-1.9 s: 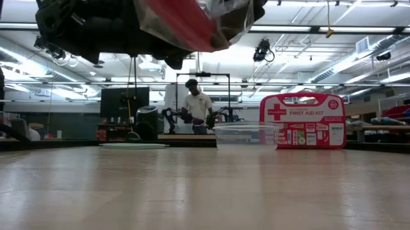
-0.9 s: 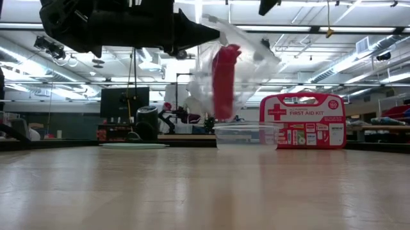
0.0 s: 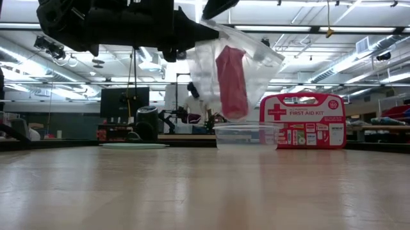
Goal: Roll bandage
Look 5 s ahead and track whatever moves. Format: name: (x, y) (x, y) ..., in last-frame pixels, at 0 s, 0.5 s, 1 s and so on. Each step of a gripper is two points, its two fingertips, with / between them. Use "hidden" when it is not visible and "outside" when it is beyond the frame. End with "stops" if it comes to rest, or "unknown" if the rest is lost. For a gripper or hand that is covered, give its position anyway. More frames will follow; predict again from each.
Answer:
clear zip bag with red bandage roll: (233, 70) (228, 72) (223, 73) (215, 73) (204, 60) (197, 56) (196, 55) (196, 54) (198, 53) (208, 58) (219, 62)
robot's left gripper: (219, 34)/(219, 34) (219, 30)/(219, 30) (219, 30)/(219, 30) (219, 29)/(219, 29) (215, 15)/(215, 15) (214, 15)/(214, 15) (214, 14)/(214, 14) (214, 13)/(214, 13) (214, 10)/(214, 10) (215, 13)/(215, 13) (215, 15)/(215, 15)
robot's right gripper: (205, 13)/(204, 18) (210, 27)/(209, 28) (216, 30)/(215, 31) (225, 35)/(224, 35) (226, 34)/(226, 35) (225, 44)/(224, 45) (228, 58)/(227, 59) (236, 81)/(235, 81) (244, 87)/(243, 87) (259, 53)/(255, 57) (240, 34)/(237, 39)

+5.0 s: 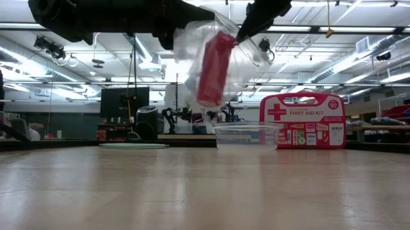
clear zip bag with red bandage roll: (219, 62) (221, 65) (221, 68) (234, 77) (245, 97) (253, 115) (250, 121) (248, 127) (247, 130) stops
robot's left gripper: (215, 15)/(215, 15) (214, 19)/(214, 19) (211, 34)/(214, 27) (200, 51)/(207, 46) stops
robot's right gripper: (240, 34)/(237, 39) (234, 41)/(234, 41) (235, 43)/(235, 43) (244, 57)/(244, 57) (254, 70)/(254, 70) (254, 94)/(254, 94) (256, 102)/(256, 102) (251, 121)/(252, 120) stops

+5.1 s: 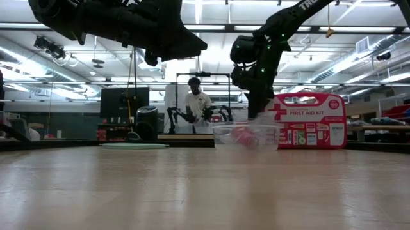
clear zip bag with red bandage roll: (247, 133) (248, 134) (248, 135) (257, 135) (262, 135) (263, 135) (261, 136) (259, 136) (259, 137) (262, 138) (264, 138)
clear plastic container: (247, 136) (248, 136) (248, 136) (257, 135) (260, 135) (261, 135) (259, 135) (256, 135) (257, 135) (261, 135) (263, 135)
robot's right gripper: (250, 120)/(251, 120) (248, 119)/(250, 120) (256, 131)/(257, 131) (270, 131)/(266, 131) (278, 124)/(273, 124) (272, 113)/(263, 112) (272, 156)/(265, 154) (265, 120)/(260, 120) (279, 109)/(273, 110) (290, 153)/(283, 153) (280, 114)/(274, 115)

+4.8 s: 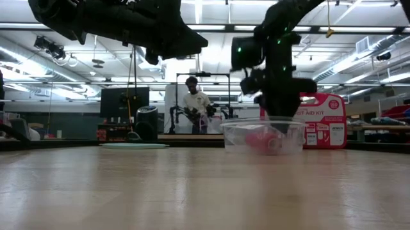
pale green lid: (134, 146) (134, 146) (134, 146) (134, 146) (134, 146) (134, 146) (130, 147) (124, 149) (122, 150) stops
robot's left gripper: (202, 50)/(208, 43) (199, 54)/(206, 48) (152, 60)/(158, 57) (127, 91)/(133, 89) (122, 123)/(130, 122) (123, 127)/(130, 127) (117, 147)/(123, 148) (103, 147)/(105, 146) (90, 143)/(89, 142) (107, 137)/(109, 142) (93, 153)/(91, 155)
robot's right gripper: (283, 134)/(277, 134) (271, 91)/(268, 93) (200, 44)/(202, 50) (180, 67)/(184, 72) (189, 72)/(193, 76) (194, 77)/(197, 81) (195, 74)/(198, 78) (202, 81)/(204, 85) (208, 68)/(209, 72) (208, 50)/(209, 55) (212, 54)/(212, 59)

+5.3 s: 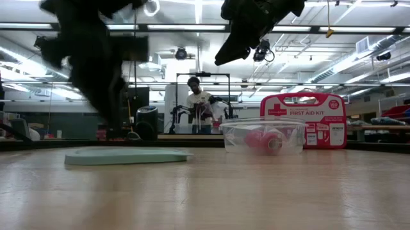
pale green lid: (127, 157) (127, 157) (127, 157) (127, 157) (126, 156) (125, 156) (124, 154) (126, 143) (133, 131) (140, 119) (146, 108)
robot's left gripper: (116, 133)/(111, 132) (129, 38)/(126, 30) (94, 78)/(93, 71) (68, 112)/(66, 110) (72, 128)/(65, 132) (83, 138)/(70, 147) (91, 145)/(78, 157) (91, 144)/(77, 154) (97, 138)/(84, 146) (112, 120)/(101, 126) (113, 115)/(106, 119)
robot's right gripper: (216, 58)/(215, 62) (226, 34)/(224, 39) (190, 27)/(187, 34) (169, 97)/(171, 99) (200, 133)/(201, 137) (191, 147)/(195, 149) (186, 161)/(189, 161) (188, 161)/(190, 161) (186, 160)/(189, 160) (193, 157)/(195, 157) (207, 154)/(208, 156)

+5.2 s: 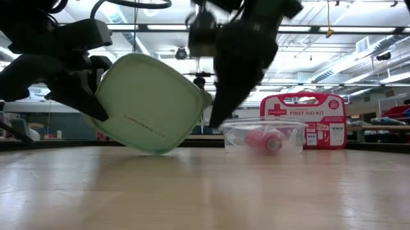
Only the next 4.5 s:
pale green lid: (149, 103) (158, 98) (161, 99) (160, 103) (183, 92) (206, 81) (229, 70) (258, 91) (261, 99) (267, 94)
robot's left gripper: (112, 116)/(107, 119) (123, 96)/(120, 98) (133, 88)/(130, 89) (142, 78)/(140, 79) (153, 48)/(152, 49) (161, 23)/(161, 24) (196, 40)/(199, 40) (218, 63)/(221, 63) (219, 80)/(222, 80) (216, 84)/(219, 85)
robot's right gripper: (213, 126)/(213, 128) (197, 65)/(197, 65) (187, 80)/(189, 78) (181, 79)/(181, 79) (182, 70)/(183, 69) (206, 42)/(206, 41) (249, 55)/(248, 53) (283, 79)/(283, 78) (281, 92)/(280, 90) (283, 80)/(282, 78)

